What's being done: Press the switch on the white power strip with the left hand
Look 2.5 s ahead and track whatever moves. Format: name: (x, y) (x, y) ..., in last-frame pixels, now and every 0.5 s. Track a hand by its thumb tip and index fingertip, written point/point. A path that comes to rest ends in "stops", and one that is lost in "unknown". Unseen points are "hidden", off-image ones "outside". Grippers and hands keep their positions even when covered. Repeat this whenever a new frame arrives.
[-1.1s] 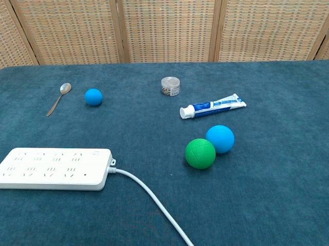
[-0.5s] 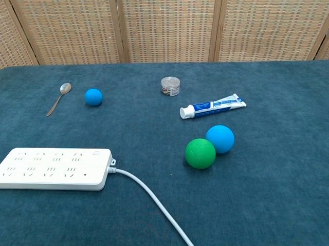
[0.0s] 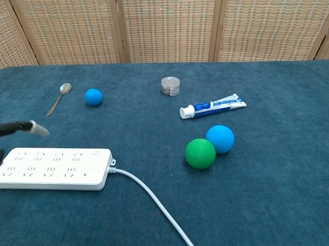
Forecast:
left robot hand: (2, 151)/(48, 134) (41, 162)/(77, 157) (54, 162)/(85, 159) (57, 165)/(87, 163) (46, 138)/(80, 136) outside

